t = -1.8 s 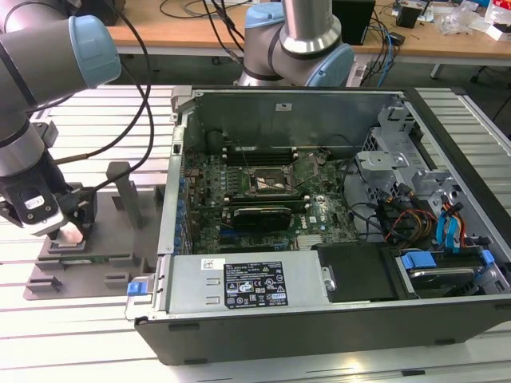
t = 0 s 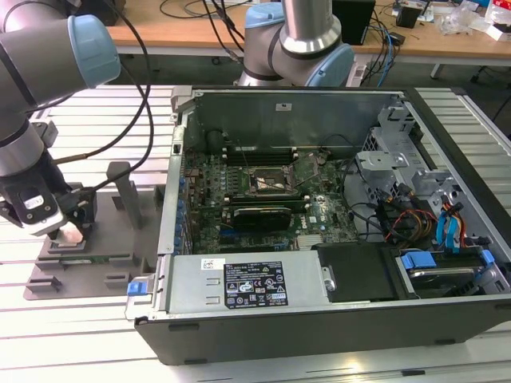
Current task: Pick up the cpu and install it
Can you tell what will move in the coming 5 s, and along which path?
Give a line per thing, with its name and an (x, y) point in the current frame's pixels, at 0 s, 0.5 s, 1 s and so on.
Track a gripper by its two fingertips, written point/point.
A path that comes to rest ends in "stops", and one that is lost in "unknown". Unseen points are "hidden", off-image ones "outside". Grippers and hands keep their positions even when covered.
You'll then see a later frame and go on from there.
gripper: (95, 238)/(68, 241) (94, 236)/(67, 239) (93, 235)/(66, 238) (92, 233)/(64, 236) (91, 232)/(63, 234) (90, 231)/(63, 234) (92, 231)/(61, 234) (93, 232)/(61, 236) (95, 235)/(63, 238) stops

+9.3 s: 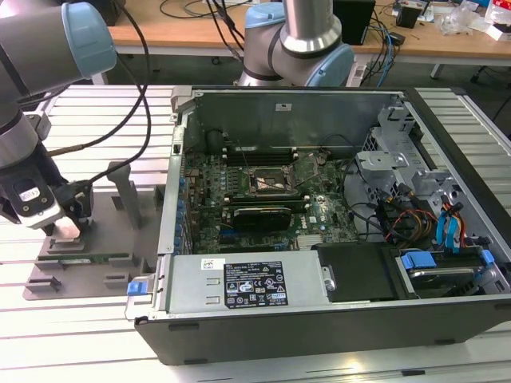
square silver CPU: (65, 229) (64, 227) (61, 224) (59, 220) (57, 217) (54, 213) (50, 208) (46, 203) (42, 198) (38, 195) (36, 191)
gripper: (91, 233)/(64, 237) (90, 232)/(63, 235) (88, 229)/(61, 233) (87, 226)/(59, 230) (85, 224)/(56, 227) (83, 221)/(54, 224) (80, 215)/(50, 218) (76, 210)/(46, 213) (73, 205)/(42, 209) (71, 201)/(39, 204) (69, 198)/(37, 201)

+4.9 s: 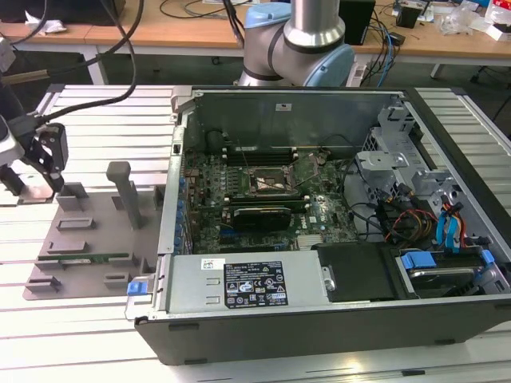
square silver CPU: (37, 192) (31, 185) (26, 176) (20, 165) (19, 151) (20, 134) (22, 121) (26, 117) (30, 113) (38, 110) (62, 110)
gripper: (69, 199)/(38, 202) (67, 194)/(34, 197) (62, 185)/(28, 189) (56, 174)/(22, 177) (54, 163)/(20, 166) (56, 148)/(22, 151) (56, 131)/(21, 134) (54, 125)/(19, 128) (58, 125)/(24, 128) (71, 125)/(37, 128) (97, 125)/(63, 127)

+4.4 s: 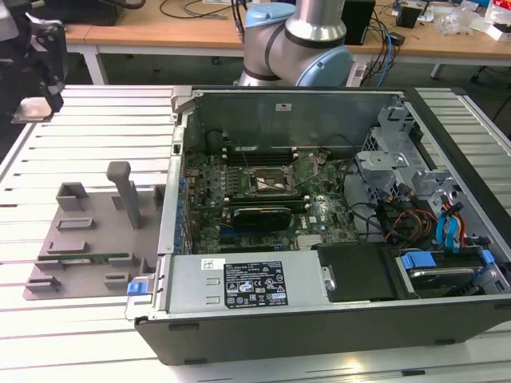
square silver CPU: (34, 110) (57, 110) (81, 110) (105, 110) (129, 109) (153, 109) (176, 109) (194, 109) (213, 109) (232, 109) (250, 109)
gripper: (68, 125)/(33, 128) (93, 125)/(59, 127) (115, 124)/(81, 127) (138, 124)/(105, 126) (154, 123)/(122, 126) (173, 123)/(141, 125) (195, 122)/(163, 125) (213, 122)/(182, 124) (225, 122)/(194, 124) (244, 121)/(214, 123) (260, 121)/(230, 123)

